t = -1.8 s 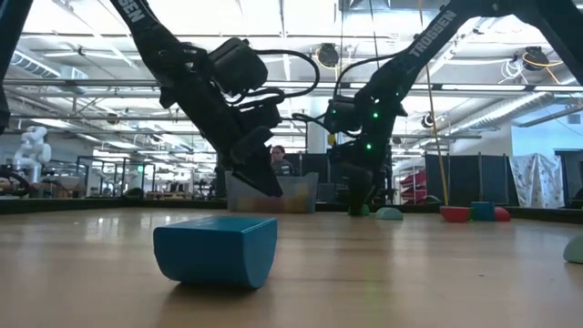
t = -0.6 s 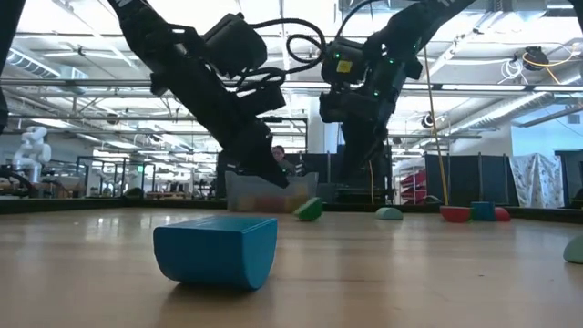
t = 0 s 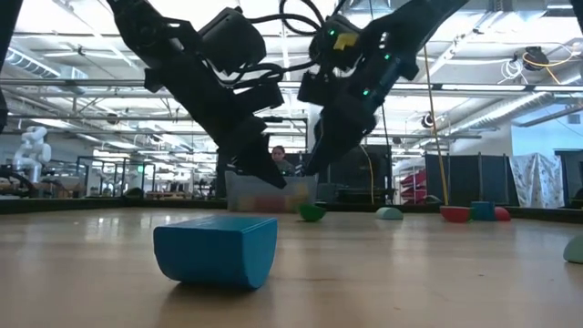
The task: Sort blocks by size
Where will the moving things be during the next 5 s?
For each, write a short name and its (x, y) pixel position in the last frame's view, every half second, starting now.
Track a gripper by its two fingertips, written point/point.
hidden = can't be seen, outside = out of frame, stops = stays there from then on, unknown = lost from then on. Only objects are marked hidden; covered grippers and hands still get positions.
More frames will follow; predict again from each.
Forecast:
green half-round block: (312, 212) (310, 212) (306, 212) (301, 196) (292, 169) (286, 153) (267, 140) (237, 123) (120, 82) (13, 69) hidden
robot's left gripper: (280, 182)/(284, 185) (277, 184)/(280, 188) (279, 191)/(281, 195) (292, 185)/(287, 196) (307, 158)/(299, 176) (307, 159)/(300, 176) (299, 163)/(296, 172) (252, 141)/(251, 147) (131, 100)/(122, 91) outside outside
robot's right gripper: (308, 175)/(306, 175) (308, 218)/(305, 215) (307, 220)/(307, 218) (303, 195)/(299, 201) (287, 160)/(283, 172) (284, 151)/(280, 164) (282, 146)/(276, 162) (299, 127)/(295, 142) (283, 122)/(281, 134) (286, 103)/(278, 121) (264, 57)/(261, 77)

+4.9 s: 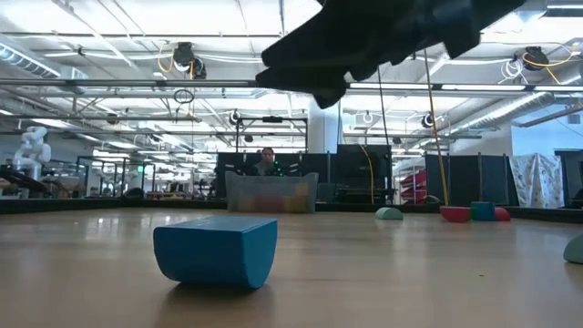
blue half-round block: (215, 252) (215, 252) (215, 252) (216, 251) (218, 241) (218, 242) (206, 227) (160, 155) (110, 68) (111, 43) (113, 18)
robot's left gripper: outside outside outside outside outside outside (65, 11)/outside (98, 49)/(20, 38) (116, 36)/(35, 32) (122, 23)/(40, 13) (138, 14)/(83, 9)
robot's right gripper: (264, 59)/(260, 79) (248, 35)/(246, 66) (184, 80)/(199, 109) (212, 147)/(219, 172) (242, 263)/(236, 248) (218, 250)/(225, 240) (219, 247)/(223, 240) (152, 164)/(167, 183) (104, 55)/(121, 100) outside/(101, 37) outside/(102, 29)

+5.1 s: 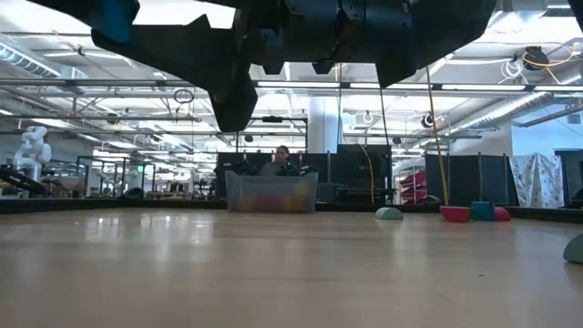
pale green half-round block: (579, 250) (579, 250) (579, 250) (579, 250) (579, 250) (579, 250) (579, 250) (578, 250) (493, 200) (330, 113) (226, 60)
robot's left gripper: (134, 14)/(89, 9) (102, 9)/(70, 1) outside outside outside outside outside outside outside outside outside
robot's right gripper: outside/(102, 29) outside/(106, 47) (193, 202)/(208, 231) (340, 140)/(341, 164) (500, 169)/(498, 182) outside outside outside (516, 214)/(504, 223) (302, 82)/(307, 115) (206, 14)/(213, 52)

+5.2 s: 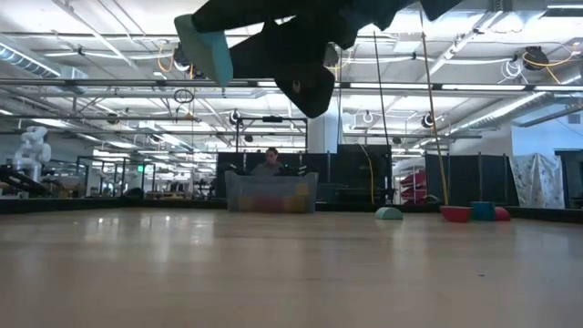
pale green half-round block: (204, 49) (192, 25) (193, 19) (188, 15) (142, 19) (84, 29) hidden hidden hidden hidden hidden
robot's left gripper: outside (217, 13)/(169, 21) (232, 21)/(193, 28) (223, 24)/(202, 28) (186, 25)/(168, 24) (29, 65)/(3, 60) outside outside outside outside outside
robot's right gripper: (202, 29)/(209, 62) (189, 4)/(195, 40) outside/(192, 29) outside/(191, 31) outside/(220, 40) (364, 130)/(367, 140) (412, 153)/(410, 152) (438, 158)/(432, 151) (444, 163)/(439, 155) (492, 205)/(492, 193) (469, 213)/(477, 205)

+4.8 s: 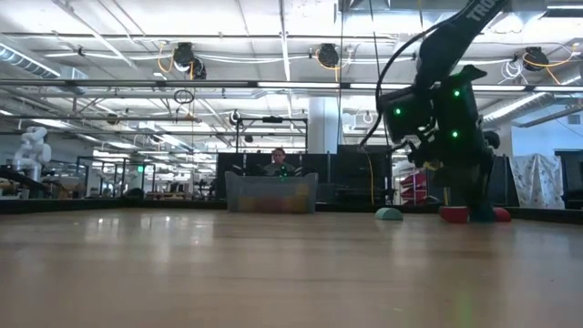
blue half-round block: (482, 212) (481, 212) (483, 212) (466, 196) (420, 154) (375, 113) (319, 43) (287, 23) (288, 18) (286, 16) (286, 10)
red half-round block: (454, 214) (454, 214) (454, 214) (438, 214) (399, 214) (361, 214) stops
robot's left gripper: outside outside outside (6, 30)/outside (97, 18)/(73, 4) (156, 0)/outside outside (254, 20)/(253, 22) (264, 27)/(265, 32) (280, 25)/(288, 26) (289, 5)/(293, 7)
robot's right gripper: (481, 210)/(486, 200) (466, 214)/(475, 207) (475, 212)/(482, 205) (494, 227)/(496, 224) (450, 194)/(454, 194) (370, 122)/(372, 129) (297, 30)/(297, 44) (269, 18)/(269, 35) (270, 9)/(269, 27) (269, 7)/(269, 25) outside/(268, 16)

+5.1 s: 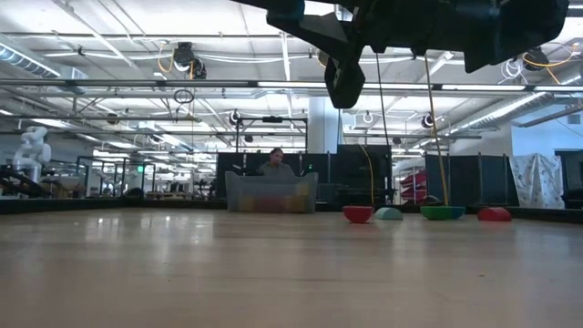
blue half-round block: (286, 9) (287, 6) (286, 9) (285, 11) (281, 7) (221, 35) hidden hidden hidden hidden hidden
robot's left gripper: (290, 4)/(293, 6) outside (304, 6)/(306, 5) (301, 7)/(303, 10) (295, 9)/(298, 14) (240, 40)/(240, 45) (105, 94)/(80, 94) outside outside outside outside
robot's right gripper: outside/(268, 16) outside/(268, 16) outside/(268, 18) (268, 3)/(268, 22) (267, 4)/(268, 32) (302, 38)/(306, 70) (335, 136)/(341, 148) (339, 148)/(347, 151) (338, 203)/(351, 195) (341, 207)/(352, 196) (359, 220)/(367, 206)

